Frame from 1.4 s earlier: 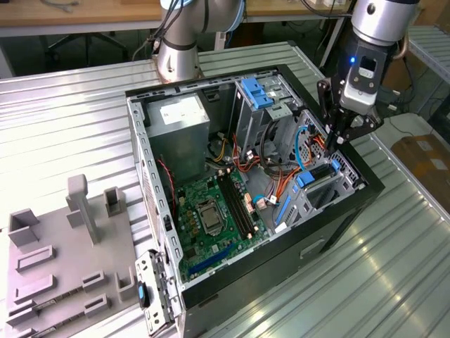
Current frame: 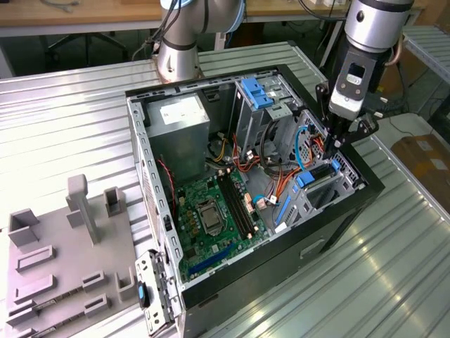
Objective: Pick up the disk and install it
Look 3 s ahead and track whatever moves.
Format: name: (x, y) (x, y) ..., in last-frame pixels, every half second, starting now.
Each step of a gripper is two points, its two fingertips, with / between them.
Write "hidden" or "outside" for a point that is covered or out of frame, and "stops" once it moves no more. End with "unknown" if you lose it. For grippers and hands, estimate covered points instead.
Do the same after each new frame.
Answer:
black robot gripper: (324, 157)/(328, 158) (324, 160)/(328, 162) (323, 163)/(327, 164) (323, 163)/(327, 165) (323, 163)/(327, 165) (324, 163)/(328, 164) (323, 167)/(328, 168)

